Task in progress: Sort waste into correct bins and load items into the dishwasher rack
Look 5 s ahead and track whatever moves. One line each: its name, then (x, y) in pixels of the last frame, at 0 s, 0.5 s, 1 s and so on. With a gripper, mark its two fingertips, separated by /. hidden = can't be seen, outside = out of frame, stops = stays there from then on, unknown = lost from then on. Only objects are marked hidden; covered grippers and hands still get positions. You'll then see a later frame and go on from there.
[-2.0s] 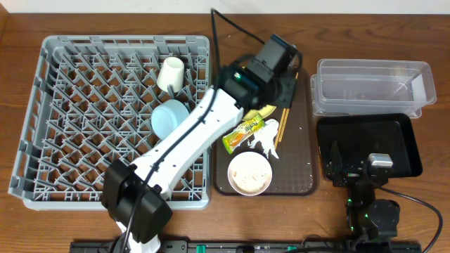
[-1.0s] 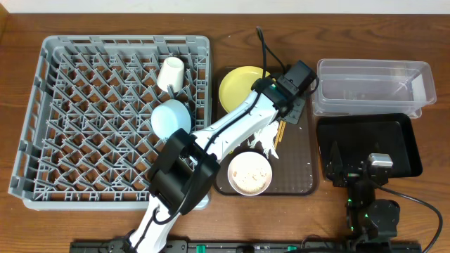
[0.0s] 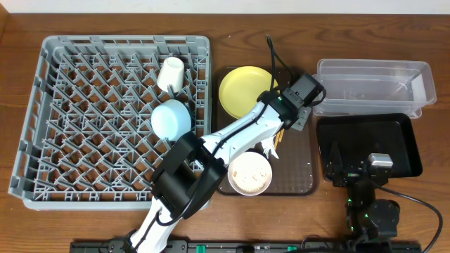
robot's left gripper: (291, 111)/(292, 112) (282, 113)/(285, 114) (279, 117)/(282, 118) (278, 118)/(281, 120) (279, 121)/(284, 123) (282, 121)/(283, 121) (285, 116)/(290, 118) (288, 111)/(293, 113) (283, 114)/(288, 116) (282, 118)/(283, 118) (290, 109)/(291, 109)

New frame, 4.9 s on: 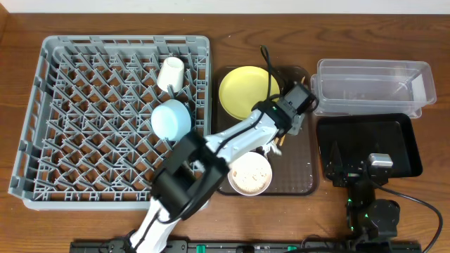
wooden chopstick: (288, 112) (274, 98) (211, 100) (194, 106) (196, 114) (198, 119) stops
robot's left gripper: (287, 114)/(288, 115) (282, 103)/(283, 103) (199, 100)/(200, 100) (191, 109)/(192, 109) (187, 108)/(197, 107) (204, 96)/(215, 95) (256, 108)/(268, 110) (284, 120)/(295, 124) (293, 114)/(302, 117) (291, 109)/(302, 112) (288, 113)/(299, 116)

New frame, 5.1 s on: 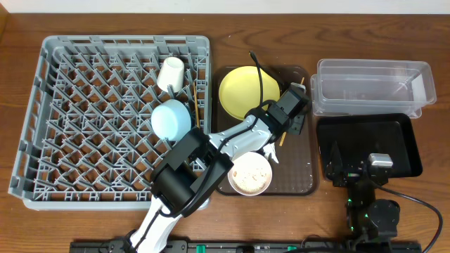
wooden chopstick: (292, 112) (294, 112) (291, 111) (284, 108) (283, 108) (283, 108) (284, 108) (289, 110) (293, 113) stops
robot's left gripper: (288, 113)/(299, 116) (290, 115)/(297, 117) (292, 115)/(294, 115) (301, 93)/(305, 94) (292, 99)/(305, 103) (283, 109)/(295, 112) (282, 109)/(293, 112) (286, 114)/(293, 117) (294, 125)/(299, 127) (292, 126)/(295, 128) (291, 125)/(293, 126)

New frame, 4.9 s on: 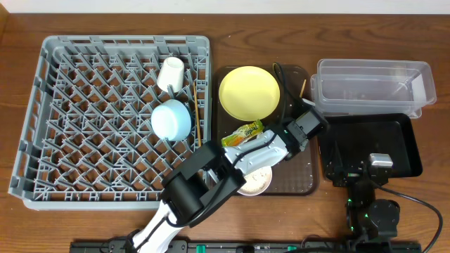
wooden chopstick: (295, 114) (300, 105) (278, 96) (208, 95) (194, 104) (195, 116) stops
robot's left gripper: (292, 126)/(293, 126) (294, 122)/(295, 122) (275, 109)/(276, 109) (207, 106)/(208, 106) (191, 114)/(194, 114) (185, 113)/(198, 113) (147, 98)/(166, 94) (87, 114)/(120, 97) stops
robot's right gripper: (335, 142)/(373, 145) (335, 142)/(373, 145) (335, 142)/(373, 145) (335, 142)/(373, 145) (335, 142)/(373, 145) (335, 142)/(373, 145) (335, 142)/(373, 145) (316, 147)/(352, 140) (318, 149)/(355, 139) (318, 129)/(354, 128) (305, 125)/(305, 125)

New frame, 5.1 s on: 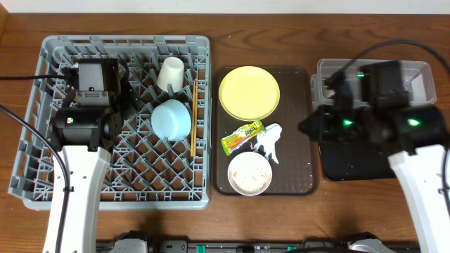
crumpled white napkin: (267, 141) (267, 141) (268, 142) (269, 143) (275, 147) (282, 150) (306, 123) (353, 102) (355, 96) (345, 93) (335, 91)
robot's right gripper: (299, 126)/(299, 126) (251, 127)/(266, 127) (246, 136)/(262, 136) (257, 139)/(274, 138) (267, 142)/(285, 140) (281, 147)/(283, 147) (302, 116)/(302, 116) (364, 92)/(364, 92) (373, 75)/(373, 75) (357, 85)/(360, 86) (345, 74)/(379, 88)

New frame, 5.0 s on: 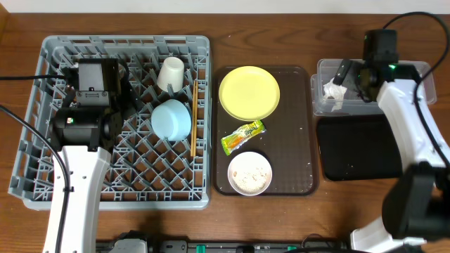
green and yellow snack wrapper: (243, 137) (243, 137) (243, 137) (243, 137) (244, 137) (273, 126) (321, 108) (358, 93) (355, 92) (357, 95) (359, 95)
robot's right gripper: (345, 74)/(379, 88) (302, 74)/(332, 78) (224, 124)/(252, 115) (224, 137)/(256, 133) (235, 139)/(260, 141) (261, 132)/(261, 132) (317, 94)/(317, 94) (372, 88)/(372, 89) (356, 75)/(382, 98) (316, 87)/(347, 102) (245, 132)/(274, 132)

